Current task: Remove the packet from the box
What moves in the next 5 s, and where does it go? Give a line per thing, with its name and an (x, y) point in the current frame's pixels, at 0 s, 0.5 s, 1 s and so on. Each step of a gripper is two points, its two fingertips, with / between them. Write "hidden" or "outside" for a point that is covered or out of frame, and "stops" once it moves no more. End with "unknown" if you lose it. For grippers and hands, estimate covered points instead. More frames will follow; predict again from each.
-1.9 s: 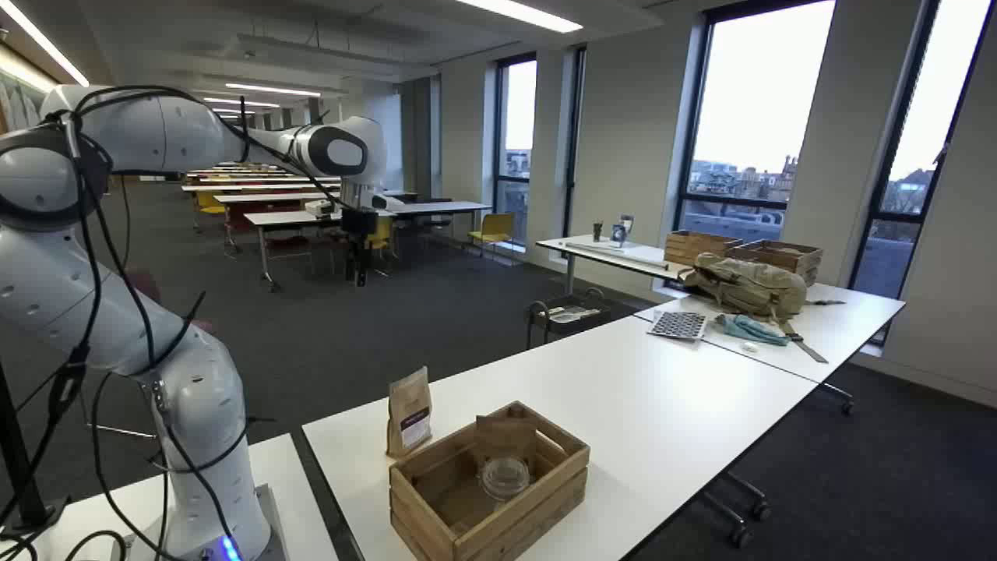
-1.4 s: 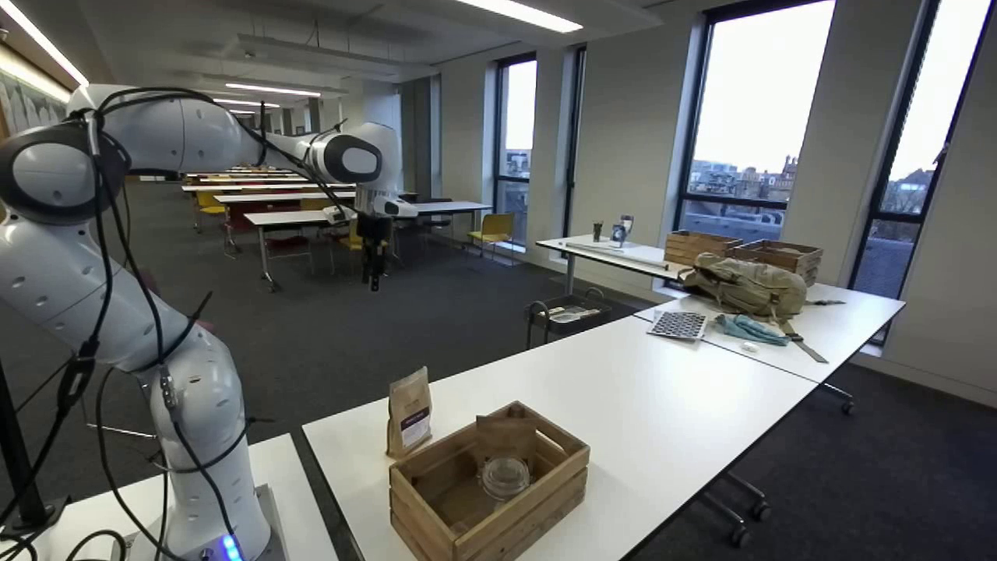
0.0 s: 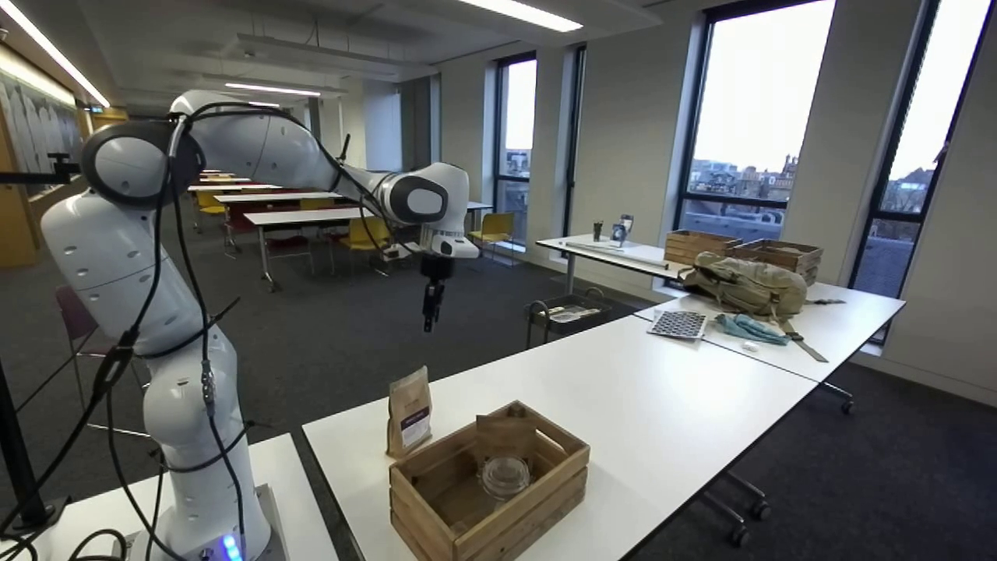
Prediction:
gripper: (428, 334)/(434, 323) (456, 360)/(467, 348) (474, 381)/(486, 368) (480, 398)/(489, 382) (493, 397)/(496, 378) (497, 405)/(500, 385) (496, 402)/(500, 384) (495, 422)/(501, 403) (501, 431)/(509, 412) (505, 426)/(508, 419) (507, 423)/(507, 423)

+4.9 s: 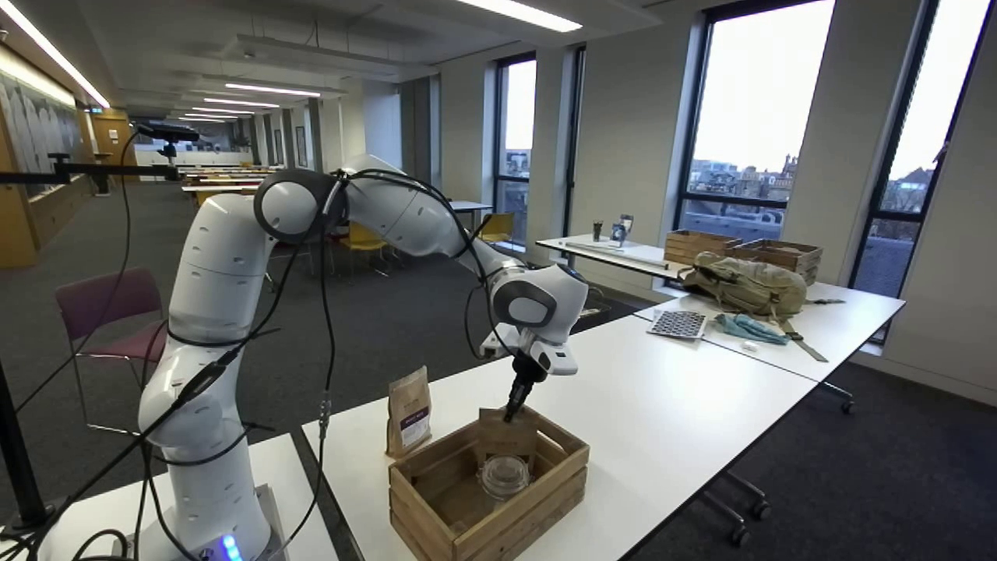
brown paper packet: (506, 450) (508, 439) (504, 404) (496, 372) (487, 369) (478, 373) (474, 378) (470, 382) (461, 382) (457, 387) (470, 392)
gripper: (507, 423)/(507, 422) (506, 411)/(506, 411) (499, 370)/(499, 370) (490, 339)/(490, 339) (484, 329)/(484, 329) (477, 343)/(477, 343) (473, 350)/(473, 350) (470, 355)/(469, 355) (464, 356)/(464, 356) (461, 360)/(461, 360) (476, 369)/(475, 369)

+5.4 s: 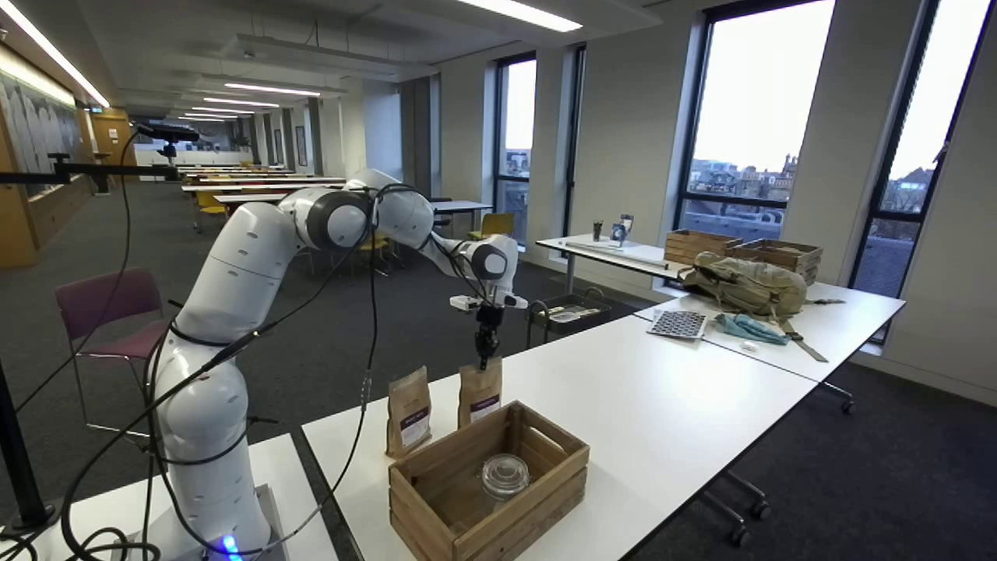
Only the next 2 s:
gripper: (482, 371)/(482, 371) (490, 371)/(485, 367) (489, 330)/(485, 325) (465, 323)/(469, 323) (485, 365)/(478, 361)

